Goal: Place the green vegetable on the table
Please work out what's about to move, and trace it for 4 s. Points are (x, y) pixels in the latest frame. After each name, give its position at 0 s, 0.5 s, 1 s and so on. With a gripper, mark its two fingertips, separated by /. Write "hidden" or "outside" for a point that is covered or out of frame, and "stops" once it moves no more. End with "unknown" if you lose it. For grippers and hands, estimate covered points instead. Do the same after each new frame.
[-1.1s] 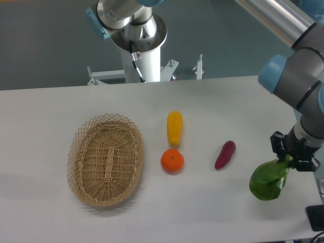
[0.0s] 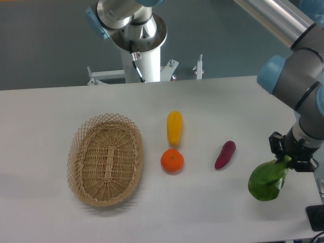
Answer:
green bok choy: (270, 178) (263, 176) (226, 182) (197, 187) (184, 191) stops
gripper: (277, 169)/(275, 167) (271, 167)/(269, 165) (234, 173)/(232, 172) (200, 179)/(198, 178) (204, 189)/(186, 166) (226, 197)/(204, 174) (269, 185)/(242, 164) (299, 182)/(270, 163) (301, 179)/(273, 159)

